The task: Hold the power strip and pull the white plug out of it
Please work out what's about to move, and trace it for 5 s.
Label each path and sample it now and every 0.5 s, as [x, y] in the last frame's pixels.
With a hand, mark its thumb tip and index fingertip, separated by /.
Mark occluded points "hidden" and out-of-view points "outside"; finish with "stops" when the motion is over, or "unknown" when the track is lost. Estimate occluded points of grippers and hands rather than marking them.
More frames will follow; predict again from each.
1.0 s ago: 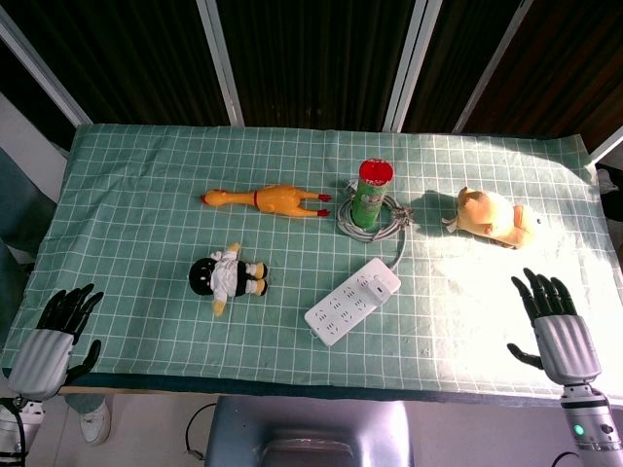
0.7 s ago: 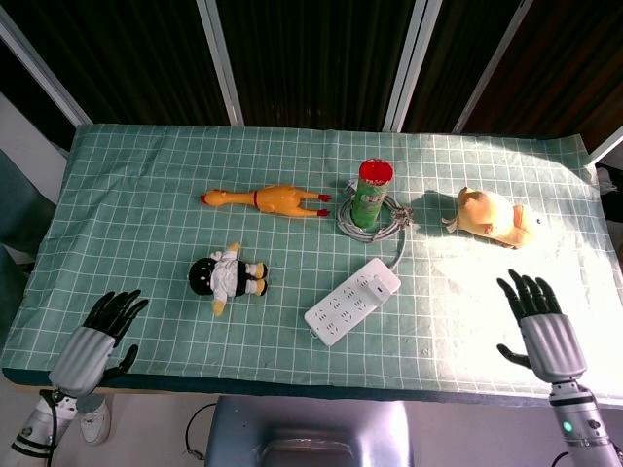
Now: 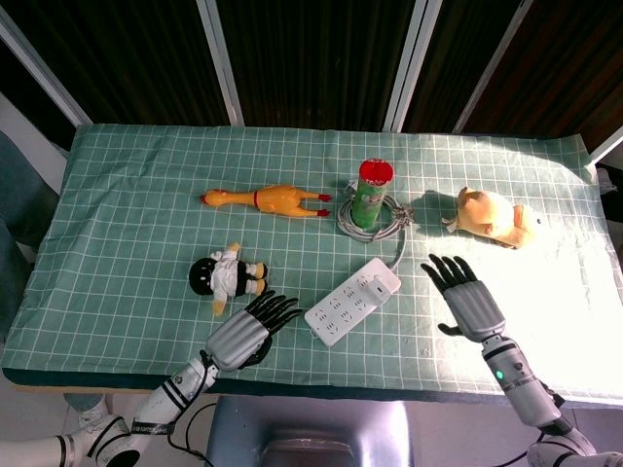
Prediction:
left robot hand: [270, 338]/[303, 310] [306, 342]/[337, 317] [318, 347]/[349, 324] [323, 351]/[353, 328] [325, 352]/[354, 330] [322, 353]/[352, 331] stops
right robot hand: [439, 325]/[422, 265] [418, 316]/[397, 257] [405, 320]/[382, 264] [396, 321]/[370, 266] [387, 320]/[360, 267] [380, 317]/[348, 268] [380, 306]/[354, 272] [378, 304]/[359, 278] stops

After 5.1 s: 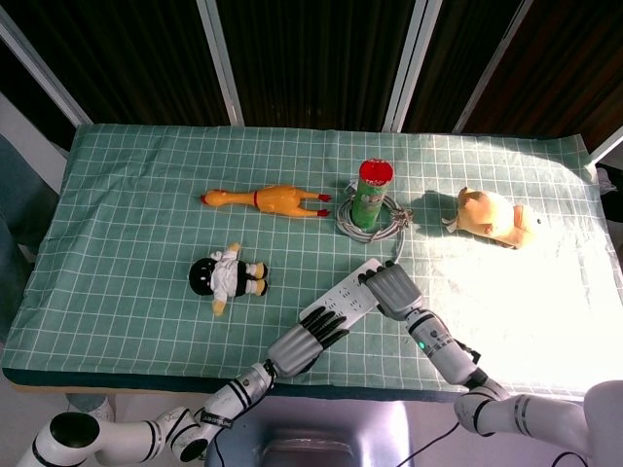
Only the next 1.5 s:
white plug: hidden [377, 296] hidden [441, 333]
left robot hand: [318, 355]/[349, 332] [320, 354]/[350, 330] [307, 341]/[336, 318] [295, 336]/[321, 306]
right robot hand: [377, 304]/[359, 278] [381, 309]/[362, 283] [415, 312]/[399, 290] [438, 325]/[426, 296]

